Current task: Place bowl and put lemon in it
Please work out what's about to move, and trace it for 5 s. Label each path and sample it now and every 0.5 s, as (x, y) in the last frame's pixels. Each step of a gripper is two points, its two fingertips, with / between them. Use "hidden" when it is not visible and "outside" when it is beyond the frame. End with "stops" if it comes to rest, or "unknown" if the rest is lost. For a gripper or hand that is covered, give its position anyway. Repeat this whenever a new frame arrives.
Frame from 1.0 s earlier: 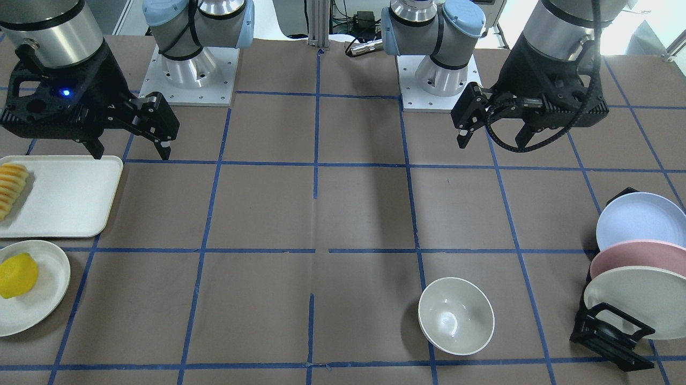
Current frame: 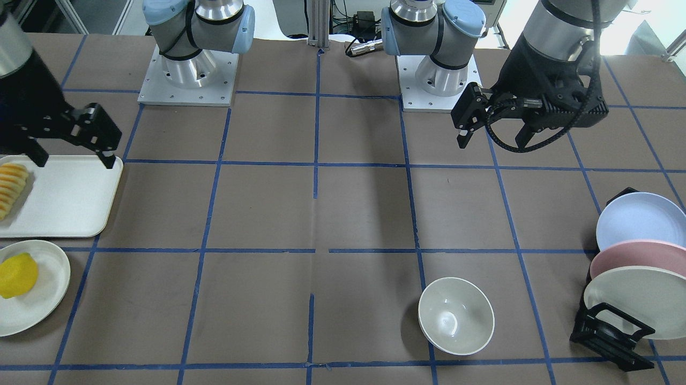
white bowl: (457, 315) (457, 315) (457, 315) (457, 315) (457, 315) (457, 315) (455, 315) (439, 309) (370, 277) (329, 256) (320, 251)
yellow lemon: (16, 275) (16, 275) (16, 275) (16, 275) (11, 267) (7, 259) (17, 244) (76, 213) (138, 203) (187, 195) (225, 202)
robot's left gripper: (515, 146)/(461, 145) (515, 145)/(461, 145) (515, 150)/(462, 150) (510, 196)/(460, 193) (528, 287)/(482, 283) (514, 320)/(472, 317) (485, 319)/(471, 318) (471, 314)/(471, 314) (388, 279)/(388, 279) (353, 255)/(353, 255) (350, 256)/(349, 256)
robot's right gripper: (110, 165)/(47, 163) (11, 184)/outside outside (36, 268)/outside (37, 272)/(4, 278) (24, 267)/outside (35, 240)/(0, 245) (107, 209)/(73, 211) (177, 199)/(144, 198) (206, 196)/(173, 195) (246, 202)/(214, 200)

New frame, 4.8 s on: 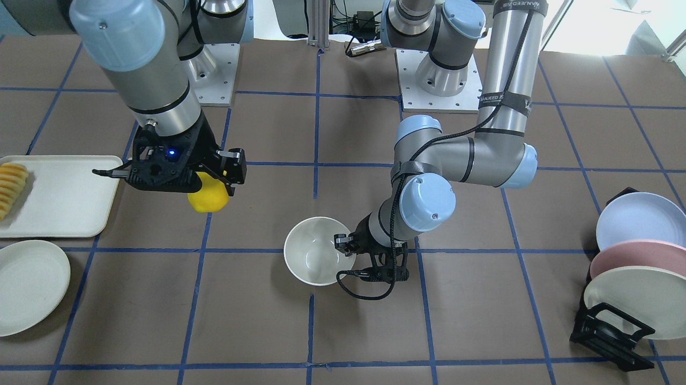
yellow lemon: (208, 192) (250, 215) (292, 238) (322, 254) stops
robot's left gripper: (348, 253)/(348, 253) (381, 256)/(359, 256) (466, 212)/(416, 208) (489, 167)/(434, 162) (491, 160)/(436, 155) (512, 153)/(457, 151) stops
robot's right gripper: (231, 194)/(199, 192) (265, 213)/(235, 212) (311, 236)/(284, 235) (336, 254)/(310, 255) (332, 253)/(306, 254) (325, 234)/(281, 234) (250, 168)/(199, 161) (218, 131)/(165, 130) stops

